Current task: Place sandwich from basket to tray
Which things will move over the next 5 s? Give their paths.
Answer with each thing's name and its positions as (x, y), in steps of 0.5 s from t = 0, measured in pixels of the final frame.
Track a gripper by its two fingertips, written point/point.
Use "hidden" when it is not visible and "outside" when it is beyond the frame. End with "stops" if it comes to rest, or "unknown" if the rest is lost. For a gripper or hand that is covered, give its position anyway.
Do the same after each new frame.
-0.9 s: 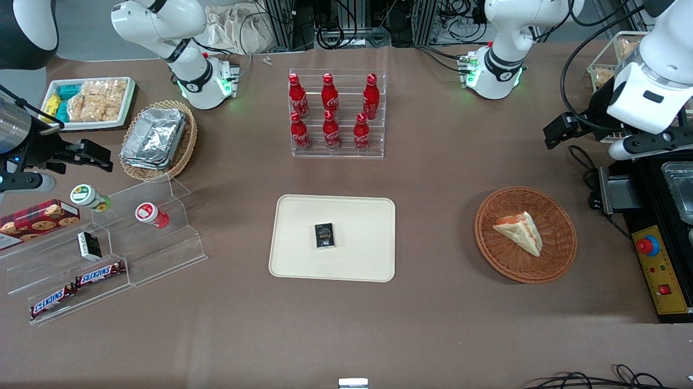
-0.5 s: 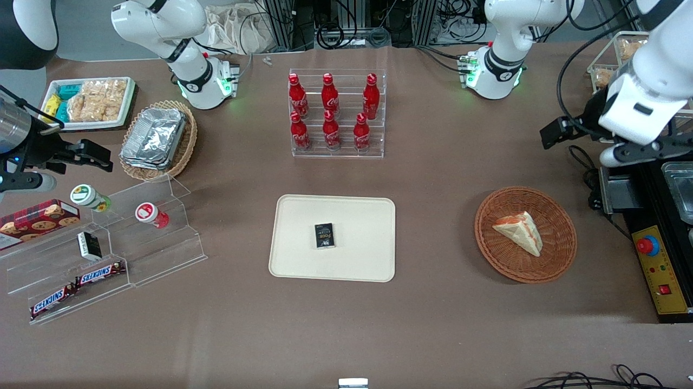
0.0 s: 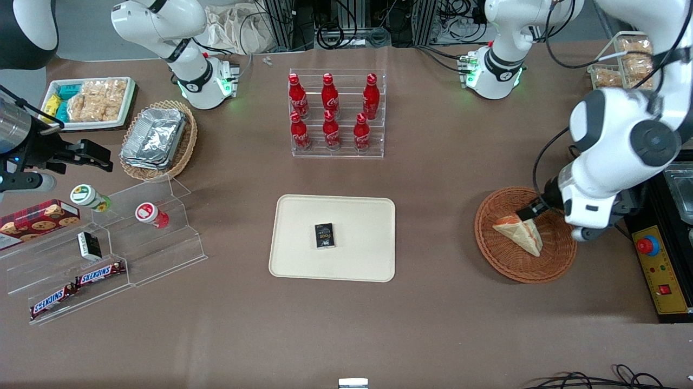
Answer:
triangular sandwich: (521, 231) (521, 231) (524, 236) (520, 238) (520, 238) (520, 238) (520, 238) (520, 238) (520, 238) (480, 232) (440, 227)
gripper: (524, 219)/(551, 200) (509, 240)/(525, 216) (515, 238)/(522, 224) (521, 223)/(521, 222) (442, 201)/(443, 201) (457, 205)/(474, 197) (547, 208)/(580, 192) (533, 239)/(553, 220) (515, 245)/(533, 226) (515, 242)/(523, 234) (441, 212)/(448, 210)

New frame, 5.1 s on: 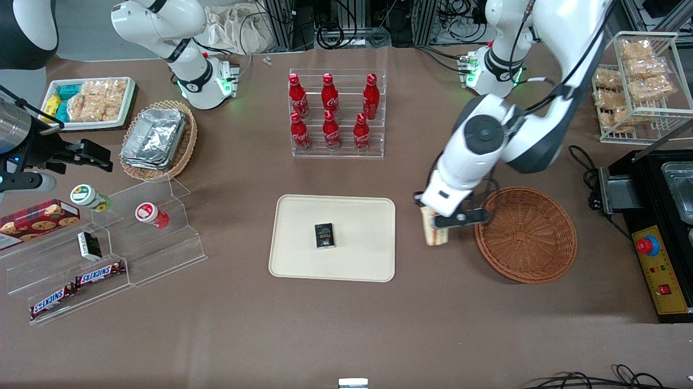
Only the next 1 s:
triangular sandwich: (434, 226) (409, 237) (384, 249)
gripper: (428, 212)/(435, 211) (386, 225)/(391, 226) (376, 239)/(397, 240)

